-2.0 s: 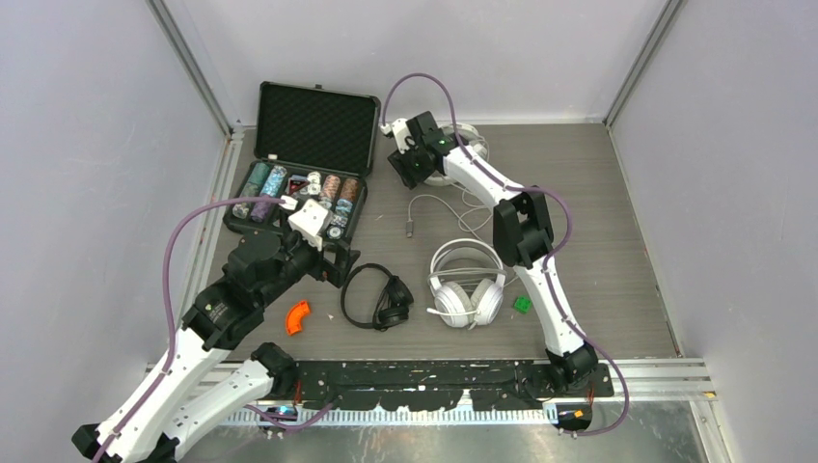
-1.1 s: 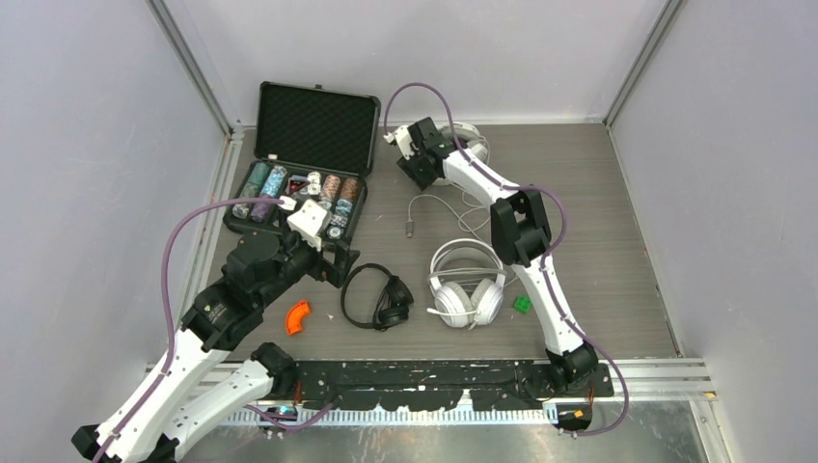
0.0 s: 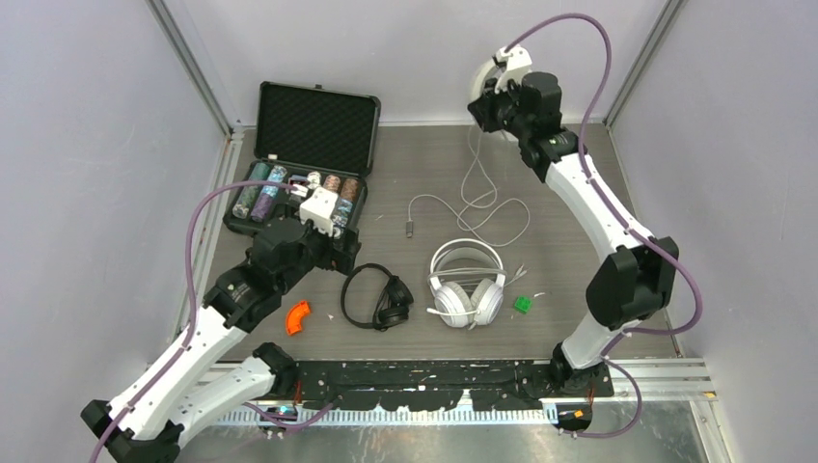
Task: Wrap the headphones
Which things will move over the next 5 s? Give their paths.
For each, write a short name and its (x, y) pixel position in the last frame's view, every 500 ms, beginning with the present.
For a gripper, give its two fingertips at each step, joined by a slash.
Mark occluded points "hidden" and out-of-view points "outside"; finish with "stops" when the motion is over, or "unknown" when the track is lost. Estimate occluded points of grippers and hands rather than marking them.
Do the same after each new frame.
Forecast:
white headphones with long cable: (497, 92) (484, 120) (456, 137) (451, 142) (435, 154) (396, 174) (400, 173) (402, 167) (404, 162) (407, 159) (420, 169)
robot's left gripper: (322, 226)/(360, 242) (345, 152)/(387, 158) (384, 139)/(419, 144) (403, 141)/(427, 144) (408, 144)/(421, 145) (404, 148)/(413, 148) (410, 144)/(418, 143) (415, 130)/(420, 129) (419, 129)/(422, 128) (420, 130)/(422, 129) (385, 135)/(405, 139)
robot's right gripper: (470, 106)/(471, 106) (454, 150)/(456, 149) (421, 176)/(422, 174) (415, 181)/(416, 179) (413, 193)/(426, 173) (455, 162)/(487, 139) (436, 182)/(463, 167) (422, 171)/(448, 157) (415, 158)/(441, 144) (424, 151)/(434, 145) (447, 168)/(459, 162)

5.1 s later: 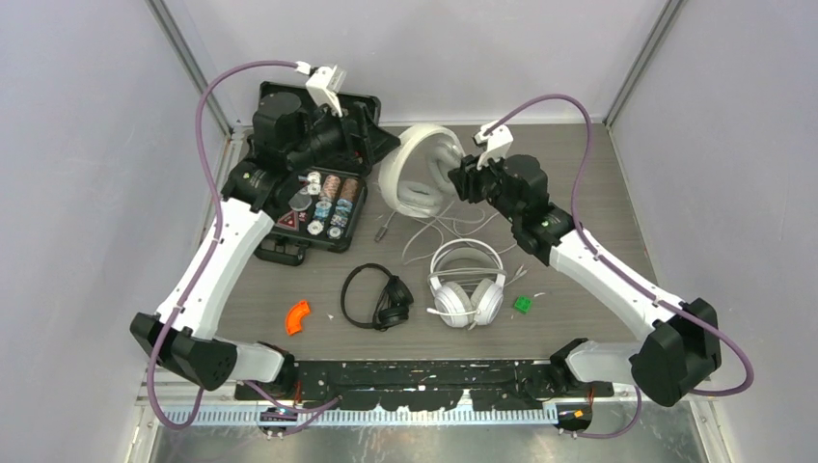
white headphones with long cable: (423, 171) (415, 176) (415, 182) (414, 185) (414, 185) (416, 178) (417, 163) (414, 163) (398, 161) (376, 159) (367, 155)
robot's left gripper: (374, 133)/(398, 139) (369, 134)/(401, 152) (382, 141)/(405, 158) (388, 152)/(390, 153) (384, 151)/(388, 154) (378, 148)/(381, 150) (377, 132)/(381, 135) (376, 137)/(381, 139) (360, 143)/(365, 145) (333, 144)/(337, 145) (321, 142)/(325, 143)
robot's right gripper: (452, 172)/(464, 167) (450, 181)/(463, 176) (451, 185)/(463, 182) (449, 188)/(463, 184) (453, 175)/(483, 168) (449, 211)/(469, 192) (447, 231)/(462, 208) (451, 215)/(451, 214) (487, 169)/(487, 168) (621, 112)/(621, 112) (673, 125)/(673, 125)

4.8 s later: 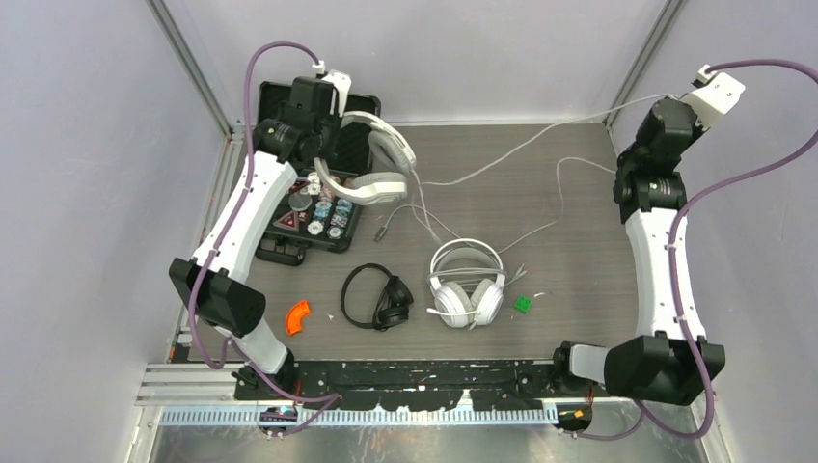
white headphones with long cable: (367, 159) (367, 145) (367, 132) (378, 124) (389, 124) (395, 124) (397, 152) (399, 181) (393, 223) (385, 251) (378, 245)
robot's left gripper: (322, 142)/(326, 144) (307, 130)/(312, 130) (318, 121)/(323, 121) (334, 115)/(338, 116) (349, 119)/(353, 119) (363, 118)/(366, 118) (380, 122)/(383, 122) (395, 157)/(397, 157) (383, 198)/(386, 200) (374, 211)/(377, 215) (355, 199)/(358, 203)
robot's right gripper: (680, 121)/(680, 121) (653, 142)/(655, 143) (592, 134)/(616, 147) (462, 166)/(480, 155) (441, 210)/(451, 183) (425, 212)/(436, 188) (417, 203)/(417, 202) (408, 177)/(409, 176) (417, 182)/(418, 181) (437, 194)/(437, 193) (436, 204)/(436, 204)

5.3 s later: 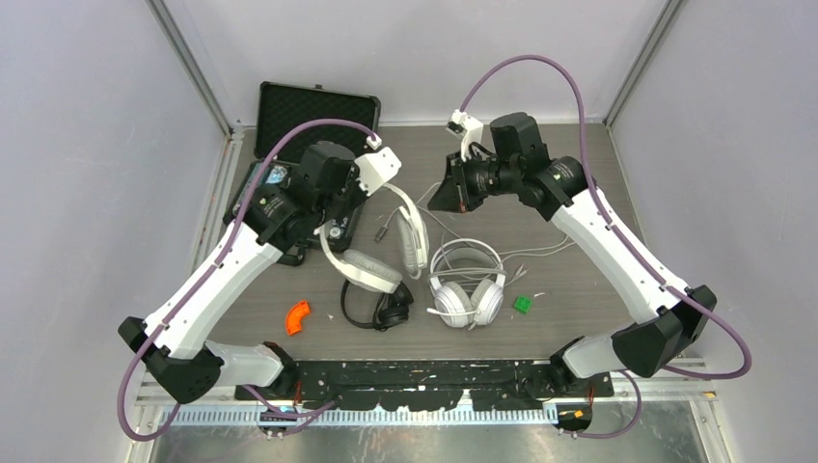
white headphones with long cable: (374, 239) (379, 227) (382, 213) (380, 193) (388, 174) (395, 162) (398, 161) (400, 161) (399, 152) (395, 140) (391, 134)
robot's left gripper: (346, 191)/(349, 195) (341, 187)/(345, 191) (338, 181)/(343, 183) (334, 167)/(339, 169) (330, 157)/(335, 158) (335, 148)/(341, 148) (341, 151)/(346, 151) (345, 151)/(350, 150) (345, 151)/(350, 150) (339, 141)/(343, 140) (342, 142)/(347, 140)
robot's right gripper: (431, 205)/(432, 205) (412, 203)/(413, 203) (397, 201)/(399, 200) (392, 204)/(393, 203) (394, 212)/(396, 210) (386, 217)/(387, 216) (379, 210)/(379, 209) (372, 203)/(373, 202) (381, 219)/(383, 217) (390, 241)/(393, 235) (397, 250)/(401, 243)

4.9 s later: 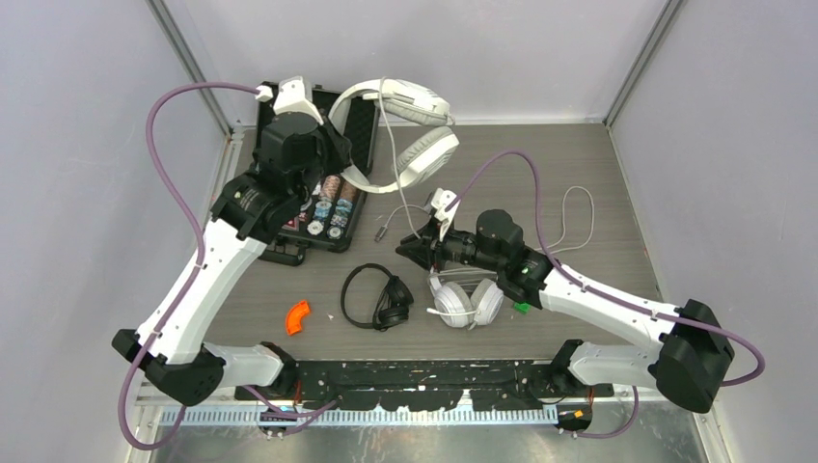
white headphones with long cable: (392, 134) (386, 138) (383, 147) (391, 146) (389, 139) (387, 157) (381, 212) (378, 235) (377, 240) (369, 240) (366, 235)
robot's left gripper: (342, 142)/(347, 141) (340, 146)/(345, 145) (337, 153)/(341, 152) (365, 156)/(368, 155) (360, 133)/(363, 131) (373, 151)/(375, 152) (365, 177)/(367, 180) (366, 188)/(369, 193) (366, 185)/(367, 190) (360, 187)/(361, 191) (351, 179)/(353, 183)
robot's right gripper: (397, 249)/(400, 242) (406, 250)/(408, 246) (421, 232)/(421, 232) (423, 232)/(423, 232) (417, 238)/(418, 236) (425, 220)/(425, 220) (429, 230)/(429, 230) (428, 237)/(429, 237) (431, 243)/(431, 242) (428, 244)/(428, 243) (419, 241)/(419, 241)

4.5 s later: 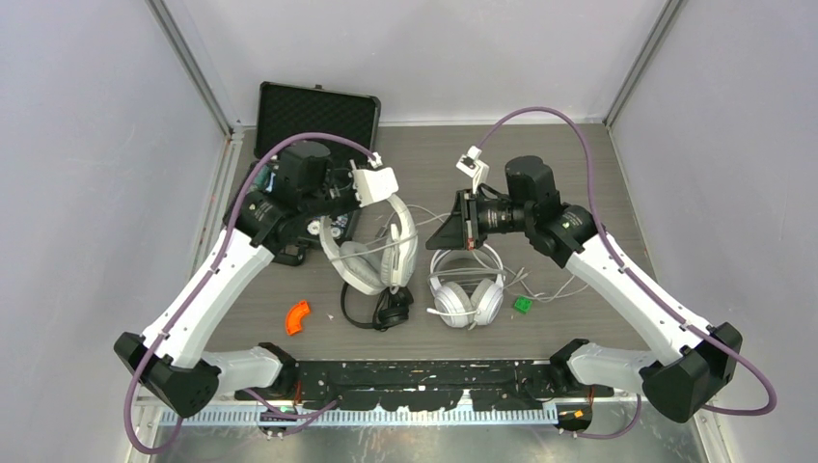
white headphones with long cable: (369, 240) (366, 236) (363, 230) (361, 226) (362, 220) (365, 204) (370, 190) (377, 177) (384, 164) (387, 157) (387, 145)
robot's left gripper: (360, 186)/(361, 191) (352, 179)/(353, 183) (343, 177)/(346, 181) (336, 178)/(339, 182) (331, 180)/(335, 184) (325, 170)/(329, 173) (322, 171)/(327, 173) (323, 170)/(328, 170) (331, 158)/(336, 158) (333, 155)/(338, 155) (332, 147)/(337, 146)
robot's right gripper: (428, 244)/(429, 243) (419, 241)/(419, 241) (419, 233)/(419, 233) (406, 228)/(407, 228) (398, 227)/(399, 227) (389, 225)/(390, 225) (374, 219)/(375, 219) (370, 228)/(372, 227) (377, 234)/(378, 233) stops

